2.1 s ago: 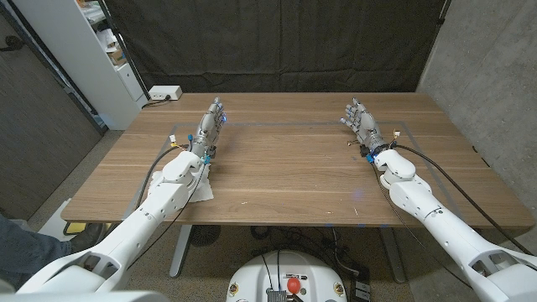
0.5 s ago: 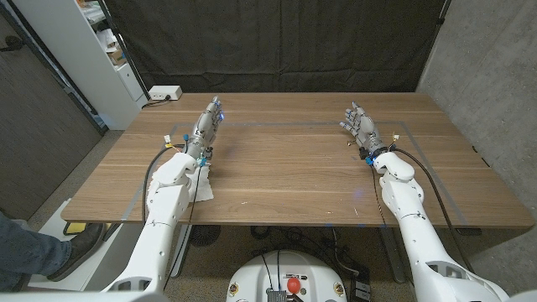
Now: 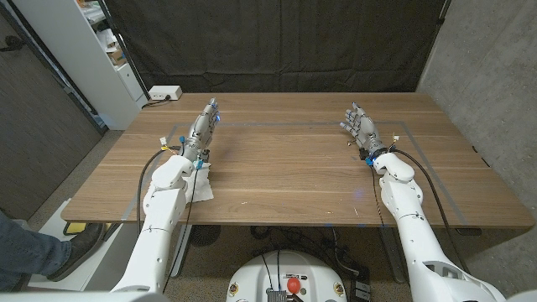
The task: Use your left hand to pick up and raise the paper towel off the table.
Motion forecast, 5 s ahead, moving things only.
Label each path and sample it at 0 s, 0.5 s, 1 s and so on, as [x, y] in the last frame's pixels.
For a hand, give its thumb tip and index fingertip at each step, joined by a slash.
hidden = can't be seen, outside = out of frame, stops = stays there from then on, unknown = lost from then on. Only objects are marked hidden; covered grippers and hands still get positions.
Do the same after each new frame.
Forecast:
left robot hand: [216, 104]/[213, 98] [213, 105]/[210, 99] [212, 107]/[209, 102] [209, 109]/[207, 105] [206, 111]/[205, 107] [203, 112]/[202, 108] [199, 112]/[199, 108] [195, 112]/[196, 109] [189, 113]/[191, 110] [184, 115]/[185, 111] [178, 117]/[179, 112]

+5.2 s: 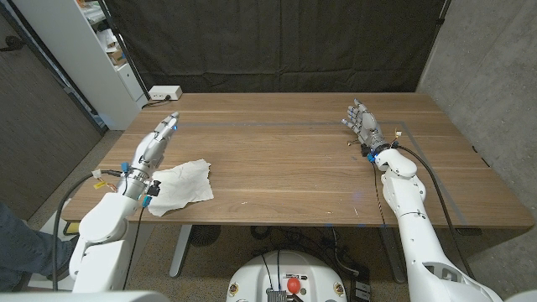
left robot hand: [175, 117]/[177, 112] [173, 121]/[174, 115] [171, 124]/[170, 117] [170, 127]/[168, 119] [174, 130]/[168, 120] [178, 133]/[169, 122] [185, 136]/[173, 122] [189, 140]/[175, 124] [192, 146]/[176, 128] [193, 152]/[176, 132] [194, 157]/[176, 136]

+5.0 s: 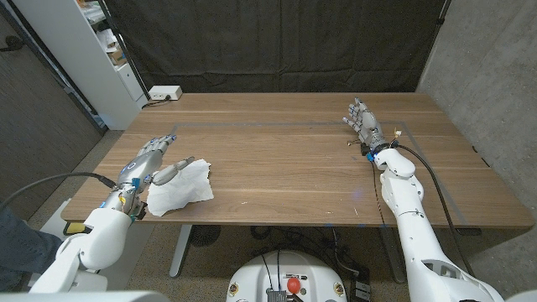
left robot hand: [194, 158]/[176, 136] [195, 164]/[177, 140] [196, 170]/[178, 145] [199, 176]/[180, 151] [201, 181]/[183, 157] [203, 186]/[186, 163] [206, 189]/[189, 167] [208, 192]/[191, 171] [209, 195]/[193, 175] [209, 196]/[194, 178] [207, 195]/[195, 180]

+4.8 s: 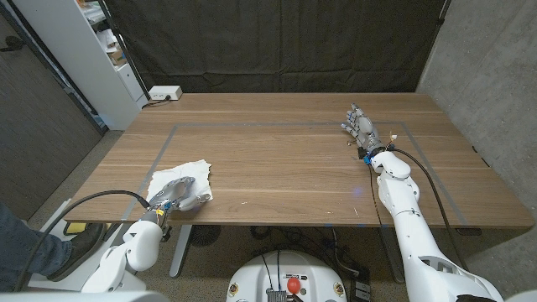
white paper towel: [180, 186] [180, 184] [181, 182] [182, 182] [182, 183] [183, 184] [182, 183] [178, 180] [179, 178] [178, 174] [178, 171]
left robot hand: [209, 196]/[195, 180] [205, 195]/[195, 181] [202, 195]/[196, 182] [200, 195]/[197, 183] [197, 194]/[196, 183] [194, 191]/[192, 181] [191, 186]/[190, 177] [189, 181]/[188, 172] [190, 175]/[188, 167] [190, 170]/[188, 162] [189, 165]/[187, 158]

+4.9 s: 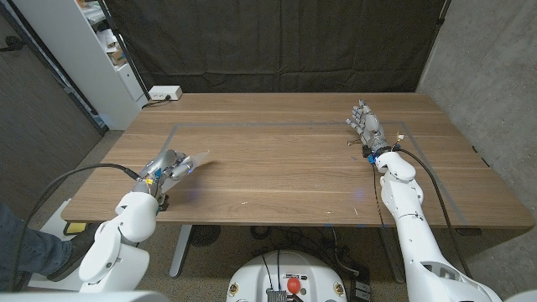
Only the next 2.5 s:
white paper towel: [178, 172] [177, 169] [175, 165] [171, 159] [171, 154] [171, 148]
left robot hand: [190, 166]/[187, 159] [189, 163]/[186, 154] [185, 158]/[183, 150] [182, 153]/[180, 145] [184, 147]/[181, 138] [184, 140]/[181, 132]

